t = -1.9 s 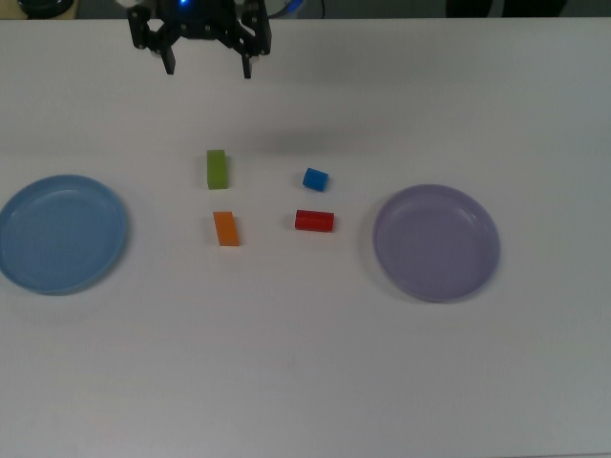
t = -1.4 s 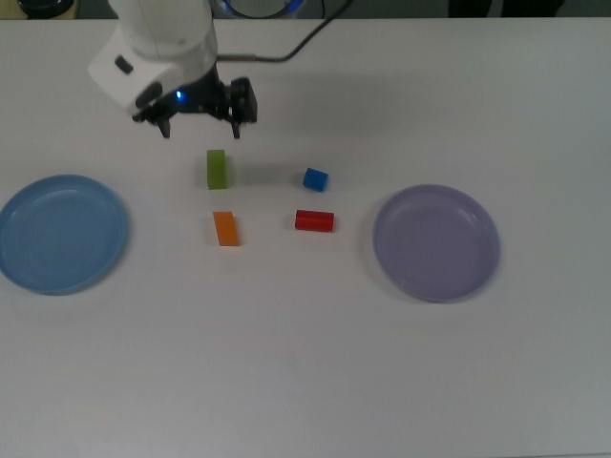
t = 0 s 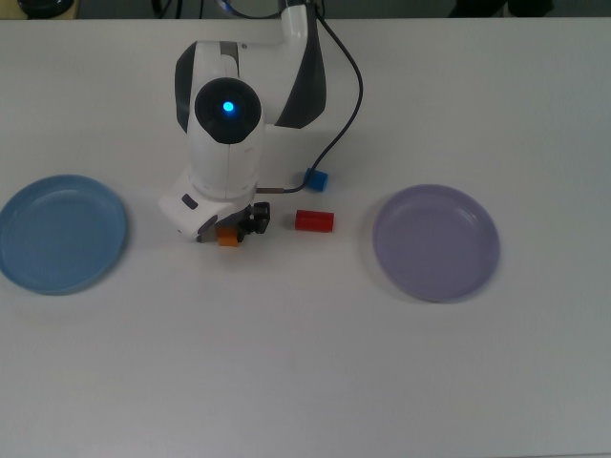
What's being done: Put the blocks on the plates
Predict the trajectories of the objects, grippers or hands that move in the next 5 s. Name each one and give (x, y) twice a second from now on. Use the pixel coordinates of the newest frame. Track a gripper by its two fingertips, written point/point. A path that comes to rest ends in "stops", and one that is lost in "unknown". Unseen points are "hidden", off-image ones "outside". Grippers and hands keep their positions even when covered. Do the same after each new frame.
orange block: (226, 229) (216, 224) (94, 213) (50, 228) (56, 233) stops
green block: hidden hidden (217, 169) (217, 169) (217, 169) (217, 169) (217, 169) (217, 169) (201, 176) (155, 193) (92, 221)
gripper: (200, 237)/(240, 238) (204, 230)/(223, 230) (81, 215)/(103, 220) (37, 230)/(58, 235) (33, 232)/(73, 243) (75, 198)/(134, 209) (172, 174)/(226, 178) (190, 166)/(238, 168) (205, 171)/(224, 171) (128, 184)/(150, 188) (94, 227)/(114, 232)

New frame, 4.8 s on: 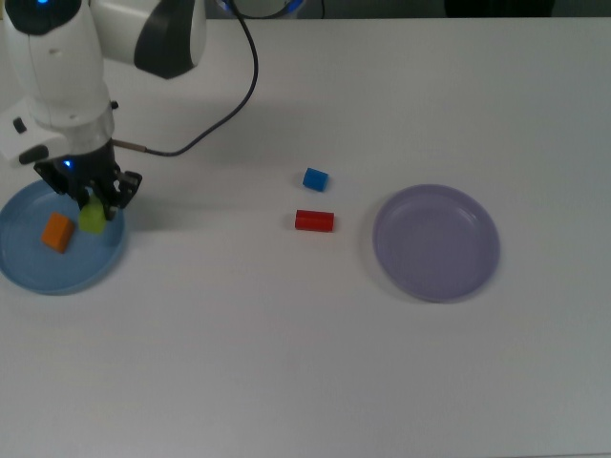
green block: (95, 213) (88, 235) (83, 246) stops
red cylinder block: (314, 220) (314, 220) (314, 220) (314, 220) (314, 220) (314, 220) (314, 220) (319, 223) (324, 226) (359, 224) (410, 215)
gripper: (88, 210)/(109, 215) (81, 231)/(104, 237) (59, 224)/(114, 237) (149, 211)/(208, 217) (241, 204)/(297, 202) (279, 200)/(333, 195) (293, 216)/(347, 211) (297, 225)/(345, 222) (298, 228)/(335, 226) (342, 224)/(382, 222) (388, 216)/(426, 215)

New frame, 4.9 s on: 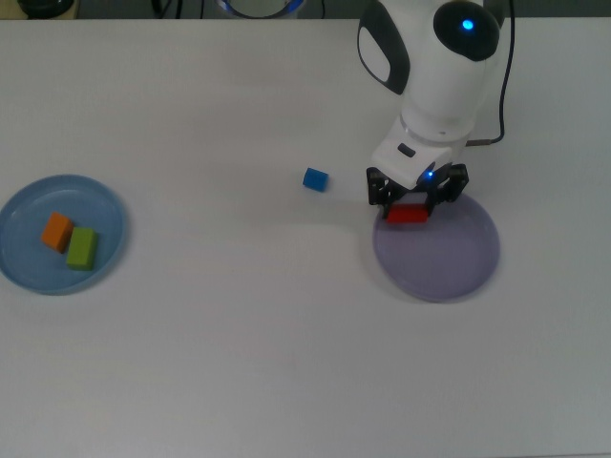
red cylinder block: (407, 214) (419, 219) (420, 221) (420, 217) stops
blue cube: (315, 179) (315, 179) (315, 179) (315, 179) (315, 179) (315, 179) (315, 179) (319, 181) (326, 183) (363, 208) (412, 232)
gripper: (386, 214)/(425, 213) (397, 217)/(441, 217) (355, 199)/(409, 207) (294, 176)/(345, 190) (289, 178)/(340, 188) (289, 167)/(338, 179) (292, 167)/(342, 182) (302, 182)/(343, 193) (312, 187)/(333, 192) (340, 211)/(364, 215) (408, 240)/(431, 240)

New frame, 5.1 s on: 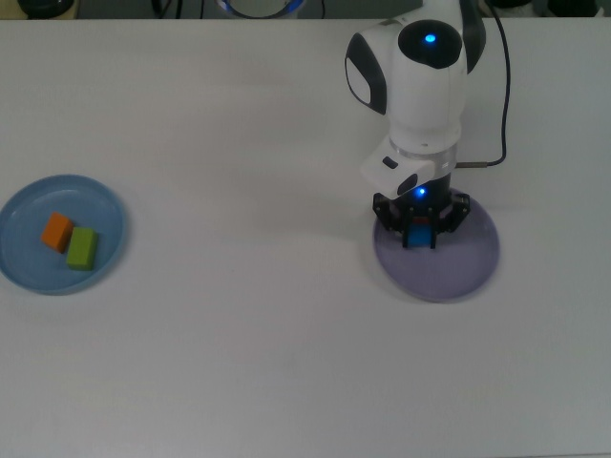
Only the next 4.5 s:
blue cube: (419, 236) (437, 265) stops
gripper: (408, 243)/(432, 243) (399, 251)/(454, 252) (325, 215)/(384, 226) (228, 115)/(293, 132) (178, 53)/(249, 66) (146, 33)/(220, 46) (132, 27)/(207, 36) stops

